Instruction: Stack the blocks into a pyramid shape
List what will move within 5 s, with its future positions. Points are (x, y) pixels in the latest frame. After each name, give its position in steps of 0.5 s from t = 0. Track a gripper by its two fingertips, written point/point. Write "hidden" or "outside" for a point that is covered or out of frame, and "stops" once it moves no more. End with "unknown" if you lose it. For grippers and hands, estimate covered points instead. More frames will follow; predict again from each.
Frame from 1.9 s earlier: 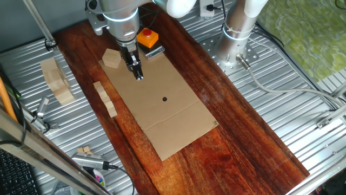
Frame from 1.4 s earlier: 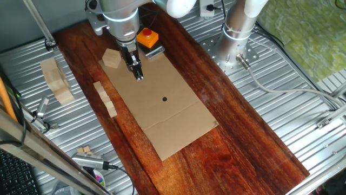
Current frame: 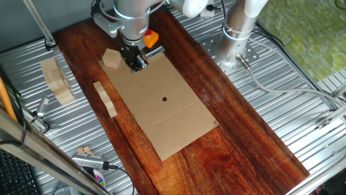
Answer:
gripper: (134, 73)/(133, 72) (134, 72)/(134, 72) (132, 75)/(132, 75) (126, 77)/(126, 77) (109, 77)/(109, 77) (94, 78)/(94, 78) (98, 76)/(98, 76) (104, 78)/(104, 78) (102, 78)/(102, 78) (94, 72)/(94, 72) (88, 70)/(88, 70)

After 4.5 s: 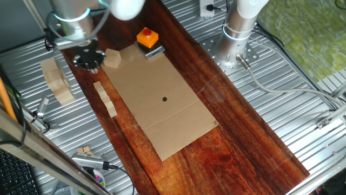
gripper: (96, 73)/(96, 73) (88, 70)/(88, 70) (89, 70)/(89, 70) (88, 70)/(88, 70) (88, 70)/(88, 70) (89, 70)/(89, 70) (87, 74)/(83, 76) (96, 75)/(84, 80) (103, 77)/(87, 85) (104, 81)/(92, 86) (105, 83)/(93, 88)

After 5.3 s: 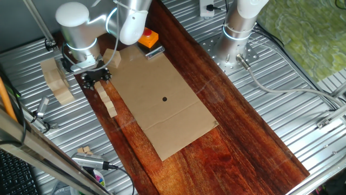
small wooden block: (98, 87) (99, 86) (100, 86) (100, 86) (100, 86) (100, 86) (100, 81) (100, 79) (109, 78) (119, 77) (128, 76)
gripper: (106, 84)/(94, 89) (106, 85)/(95, 89) (105, 85)/(95, 89) (105, 85)/(95, 89) (105, 85)/(95, 89) (105, 85)/(95, 89) (102, 82)/(97, 84) (102, 80)/(97, 82) (111, 78)/(106, 80) (123, 77)/(117, 79) (131, 77)/(126, 79)

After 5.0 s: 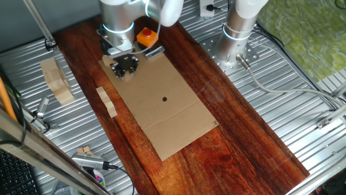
gripper: (131, 77)/(126, 79) (135, 78)/(130, 79) (136, 79)/(131, 81) (135, 79)/(130, 81) (136, 80)/(130, 83) (138, 80)/(127, 85) (138, 79)/(127, 84) (139, 78)/(128, 83) (137, 77)/(126, 82) (131, 75)/(120, 79) (122, 77)/(113, 81)

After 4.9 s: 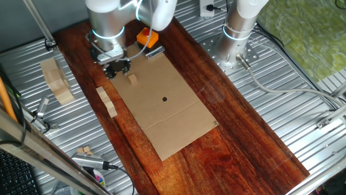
small wooden block: (101, 92) (101, 92) (101, 92) (101, 92) (101, 92) (101, 92) (102, 90) (102, 87) (104, 83) (112, 80) (122, 79)
gripper: (124, 76)/(114, 80) (116, 78)/(104, 83) (109, 82)/(97, 87) (108, 85)/(96, 90) (108, 88)/(96, 93) (108, 89)/(96, 95) (105, 92)/(99, 94) (104, 89)/(99, 91) (107, 84)/(101, 86) (116, 80)/(110, 82) (126, 80)/(121, 82)

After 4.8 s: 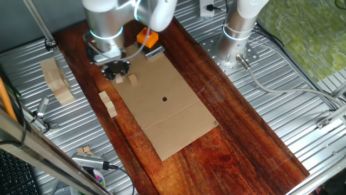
small wooden block: (119, 78) (126, 80) (132, 81) (135, 81) stops
gripper: (120, 79)/(115, 81) (130, 81)/(124, 83) (134, 82)/(129, 84) (137, 83)/(131, 85) (136, 83)/(131, 85) stops

